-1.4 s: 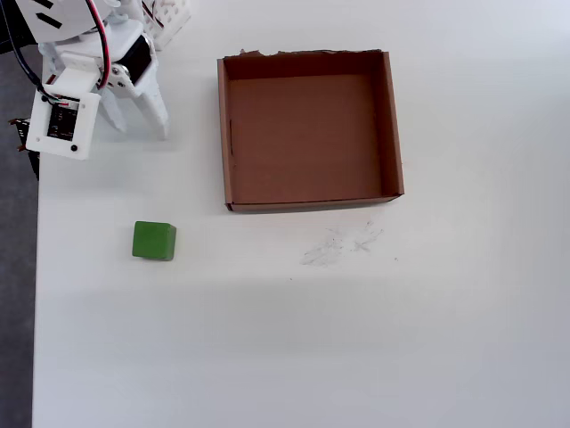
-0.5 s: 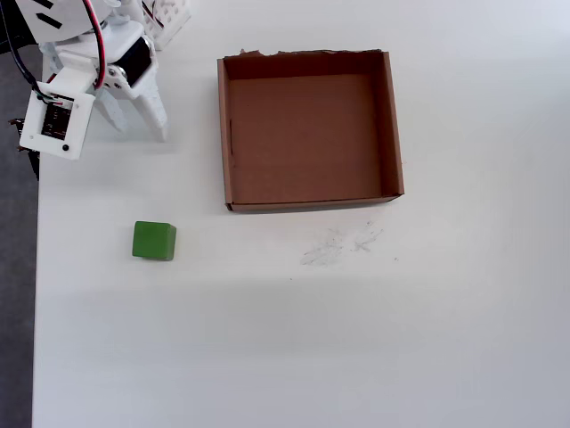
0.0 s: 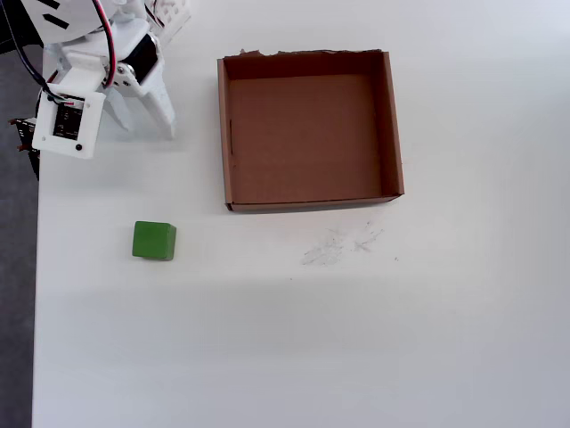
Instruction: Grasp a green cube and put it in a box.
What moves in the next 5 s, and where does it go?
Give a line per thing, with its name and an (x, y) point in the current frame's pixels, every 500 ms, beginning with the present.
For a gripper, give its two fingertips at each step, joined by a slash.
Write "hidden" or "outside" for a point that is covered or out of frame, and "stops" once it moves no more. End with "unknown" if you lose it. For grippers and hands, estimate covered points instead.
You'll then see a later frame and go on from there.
green cube: (154, 241) (154, 241) (154, 241) (154, 241) (154, 241) (153, 241) (152, 241) (154, 238) (224, 191) hidden hidden
gripper: (129, 123)/(145, 126) (123, 147)/(152, 155) (122, 209)/(155, 215) (125, 242)/(161, 244) (135, 253)/(166, 254) (142, 257)/(163, 257) (144, 259)/(154, 259) (141, 260)/(150, 261) (199, 218)/(210, 218) (268, 136)/(277, 134) (255, 123)/(263, 121)

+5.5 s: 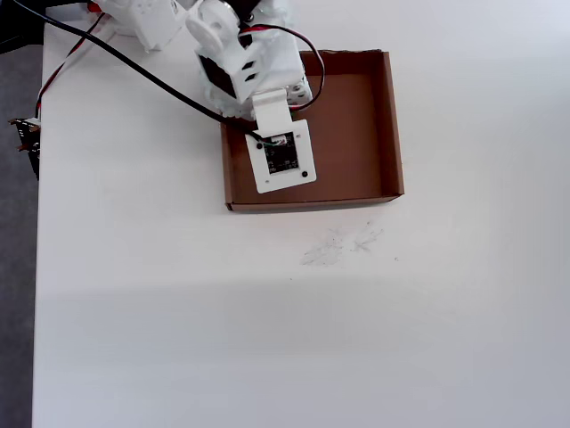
gripper: (253, 122)/(276, 117) (238, 200)/(262, 198) (147, 183)/(161, 182) (134, 147)/(143, 147) (129, 130)/(137, 130) (129, 127)/(140, 127) (130, 127)/(142, 127) (132, 124)/(147, 128) stops

